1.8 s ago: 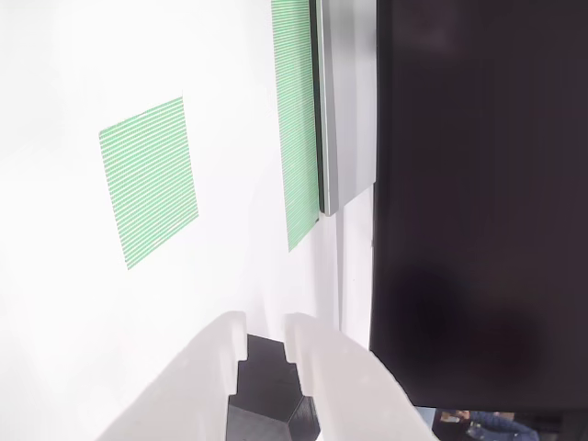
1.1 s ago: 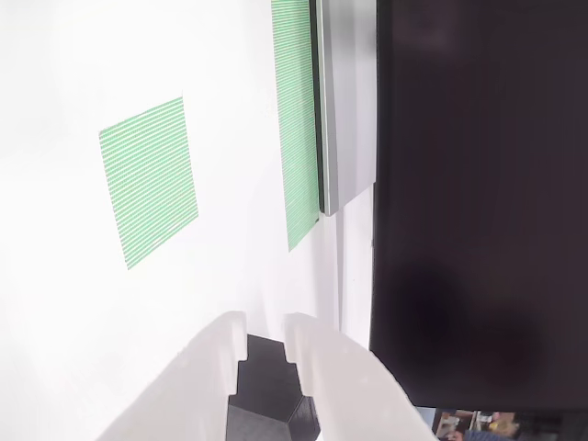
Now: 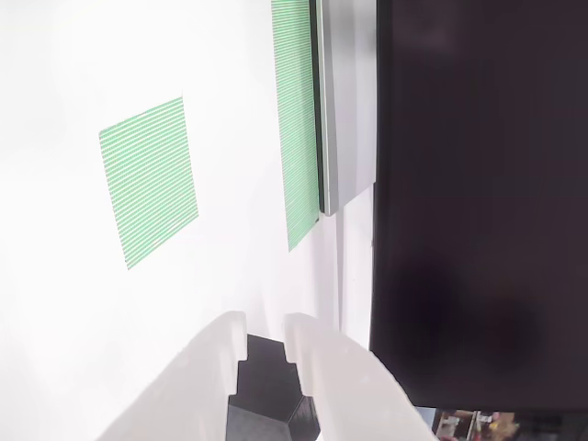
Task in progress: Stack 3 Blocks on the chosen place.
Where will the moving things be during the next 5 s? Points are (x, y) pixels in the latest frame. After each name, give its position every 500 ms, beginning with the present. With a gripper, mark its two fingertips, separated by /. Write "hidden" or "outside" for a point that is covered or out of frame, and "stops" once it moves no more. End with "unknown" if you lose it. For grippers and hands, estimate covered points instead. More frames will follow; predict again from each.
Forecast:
smooth black cube: hidden hidden hidden hidden (211, 2) (276, 32) (342, 72) (392, 177) (420, 256) (438, 290) (429, 312)
black cube with seam: (268, 397) (266, 404) (265, 412) (164, 406) (142, 435) (91, 435) (31, 418) hidden hidden hidden hidden
white gripper: (242, 313)/(288, 315) (242, 313)/(288, 315) (242, 313)/(288, 315) (241, 313)/(288, 314) (242, 312)/(286, 314) (242, 312)/(286, 314) (242, 312)/(286, 313) (242, 311)/(390, 308) (242, 311)/(513, 313) (243, 311)/(582, 325) (242, 312)/(576, 324)

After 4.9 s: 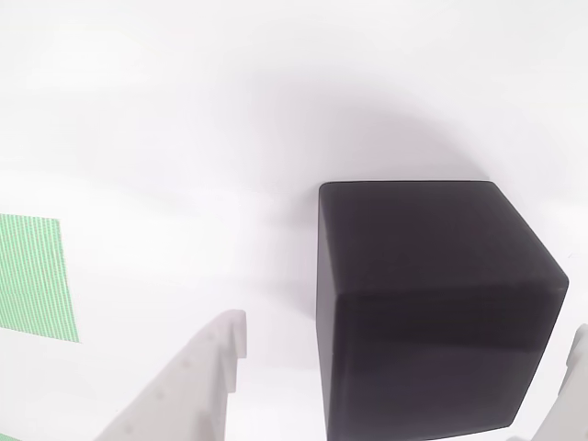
smooth black cube: (435, 312) (406, 312) (378, 311) (356, 311) (356, 311) (356, 308) (361, 297) (366, 286) (368, 279) hidden hidden
black cube with seam: hidden hidden hidden (12, 335) (29, 353) (11, 356) (13, 355) (14, 354) (110, 354) (348, 355) (586, 356)
white gripper: (243, 311)/(582, 325) (242, 312)/(551, 319) (242, 312)/(520, 313) (242, 312)/(495, 308) (242, 312)/(495, 308) (242, 312)/(498, 308) (242, 312)/(513, 311) (242, 311)/(528, 314) (242, 310)/(536, 315) (242, 310)/(532, 314) (243, 310)/(527, 312)

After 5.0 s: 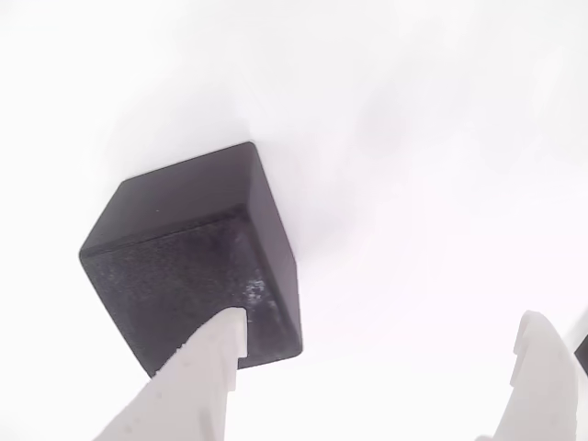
smooth black cube: hidden hidden hidden hidden hidden hidden (462, 45) (260, 150) (308, 172) (319, 159) (320, 163)
scuffed black cube: (198, 261) (275, 261) (352, 260) (374, 275) (364, 290) stops
black cube with seam: (586, 356) hidden hidden hidden hidden hidden hidden (218, 394) (285, 432) (293, 432) (290, 434)
white gripper: (243, 310)/(527, 312) (242, 310)/(527, 312) (242, 310)/(527, 312) (241, 311)/(514, 311) (241, 311)/(499, 309) stops

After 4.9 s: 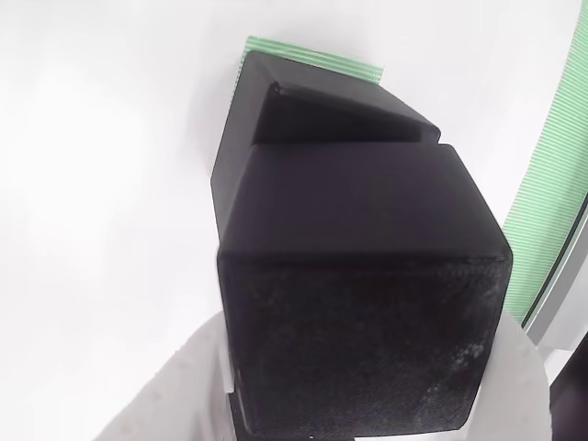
smooth black cube: (320, 160) (324, 183) (335, 205) (363, 186) (322, 140) hidden hidden hidden hidden hidden hidden
scuffed black cube: (361, 289) (366, 294) (373, 299) (376, 276) (372, 189) (544, 2) hidden hidden hidden hidden hidden
black cube with seam: (290, 434) (290, 436) (289, 438) hidden (305, 381) (430, 207) (461, 210) (412, 226) (387, 270) (364, 307) (362, 280)
white gripper: (241, 311)/(498, 309) (241, 311)/(507, 310) (241, 311)/(519, 312) (241, 311)/(560, 320) (242, 311)/(561, 320) (242, 311)/(561, 320) (242, 311)/(561, 320) (242, 311)/(559, 319) (241, 311)/(531, 314) (241, 311)/(504, 310) (241, 311)/(501, 310)

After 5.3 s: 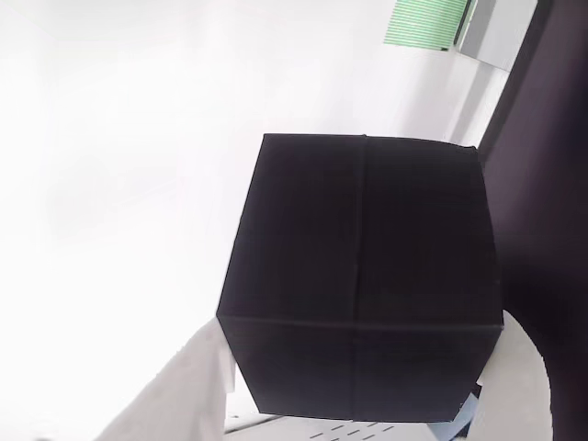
smooth black cube: hidden (142, 2) (224, 41) (273, 70) (287, 82) (282, 79) (284, 76) (283, 75) (253, 72) (157, 50) (30, 16)
scuffed black cube: hidden (191, 23) (274, 84) (326, 125) (343, 141) (342, 136) (344, 133) (344, 131) (310, 129) (212, 92) (85, 35)
black cube with seam: (362, 280) (362, 280) (362, 280) (362, 281) (360, 280) (353, 267) (351, 260) (353, 261) (339, 241) (262, 172) (149, 81)
white gripper: (241, 311)/(501, 310) (241, 311)/(501, 310) (241, 311)/(499, 309) (241, 311)/(499, 309) (241, 311)/(499, 309) (241, 311)/(501, 309) (241, 311)/(509, 310) (241, 311)/(513, 311) (241, 311)/(513, 311) (241, 311)/(440, 311) (242, 311)/(318, 312)

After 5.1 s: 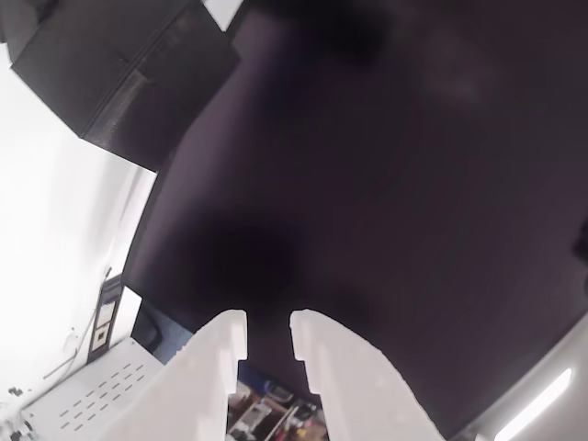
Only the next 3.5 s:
smooth black cube: (5, 9) (28, 119) (103, 143) (169, 143) (163, 147) (160, 156) (161, 162) (162, 165)
scuffed black cube: (60, 23) (81, 115) (204, 141) (290, 148) (286, 151) (282, 161) (283, 168) (284, 171)
black cube with seam: (127, 62) (193, 138) (356, 168) (465, 179) (468, 181) (462, 191) (462, 199) (461, 204)

